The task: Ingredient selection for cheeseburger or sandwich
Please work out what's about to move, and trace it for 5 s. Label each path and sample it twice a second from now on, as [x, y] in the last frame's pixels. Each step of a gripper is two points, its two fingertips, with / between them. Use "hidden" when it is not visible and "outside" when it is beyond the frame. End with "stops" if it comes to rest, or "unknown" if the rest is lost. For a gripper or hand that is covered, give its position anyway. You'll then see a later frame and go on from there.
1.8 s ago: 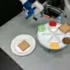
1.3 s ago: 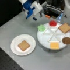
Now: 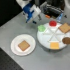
green lettuce leaf: [42, 28] [42, 28] [42, 28] [42, 28] [42, 28] [42, 28] [42, 29] [42, 28] [42, 27] [42, 22] [39, 17]
gripper: [36, 24]/[41, 21] [37, 24]/[41, 21] [37, 26]/[41, 22] [38, 27]/[42, 24] [39, 28]/[43, 25] [39, 29]/[43, 25] [40, 28]/[42, 26] [41, 28]/[41, 27] [41, 28]/[41, 28] [41, 22]/[41, 22] [38, 17]/[38, 17]

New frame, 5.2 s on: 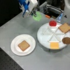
green lettuce leaf: [37, 16] [29, 23] [22, 28] [21, 31] [21, 34] [22, 37] [21, 39] [19, 41] [19, 42] [19, 42] [21, 41]
gripper: [36, 17]/[36, 17] [28, 23]/[28, 23] [20, 28]/[20, 28] [19, 32]/[19, 32] [20, 35]/[20, 35] [20, 37]/[20, 37] [20, 39]/[20, 39] [17, 40]/[18, 40] [17, 43]/[17, 43] [18, 42]/[18, 42] [19, 41]/[19, 41]

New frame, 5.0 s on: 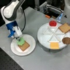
green lettuce leaf: [21, 41] [22, 42] [22, 43] [22, 43] [23, 43] [23, 43] [24, 45] [25, 46] stops
gripper: [19, 41]/[19, 41] [20, 42]/[20, 42] [21, 43]/[21, 43] [21, 43]/[21, 43] [21, 43]/[21, 43] [21, 43]/[21, 43] [20, 43]/[22, 43] [20, 43]/[23, 43] [20, 34]/[23, 33] [23, 27]/[29, 27] [32, 20]/[39, 21]

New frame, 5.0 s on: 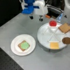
gripper: [33, 19]/[40, 21] [39, 17]/[47, 19] [51, 21]/[61, 25] [51, 23]/[61, 28] [49, 24]/[58, 29] [47, 29]/[55, 33] [47, 30]/[55, 34] [49, 31]/[57, 35] [50, 31]/[58, 35] stops

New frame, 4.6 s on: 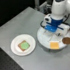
bread slice: [65, 28] [65, 28] [65, 28] [64, 27] [64, 27] hidden hidden hidden hidden hidden hidden
brown burger patty: [67, 41] [67, 41] [67, 41] [67, 40] [68, 39] [68, 37] [68, 36] [68, 35] [68, 34] [68, 33] [67, 31]
yellow cheese slice: [54, 46] [54, 46] [55, 46] [56, 46] [57, 46] [59, 45] [61, 45] [62, 44] [63, 44] [64, 43] [65, 42]
gripper: [50, 31]/[58, 35] [50, 32]/[58, 36] [50, 33]/[58, 37] [49, 33]/[58, 36] [48, 33]/[58, 35] [48, 35]/[57, 35] [48, 35]/[58, 35] [48, 35]/[58, 35] [48, 36]/[58, 34] [49, 36]/[58, 33] [50, 36]/[58, 33]

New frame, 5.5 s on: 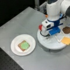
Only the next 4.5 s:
gripper: [50, 36]/[58, 33] [52, 34]/[61, 30] [53, 33]/[62, 30] [54, 25]/[64, 24] [54, 22]/[65, 21] [49, 18]/[59, 17] [48, 16]/[57, 15] [47, 16]/[56, 15] [46, 16]/[55, 15] [42, 16]/[50, 15]

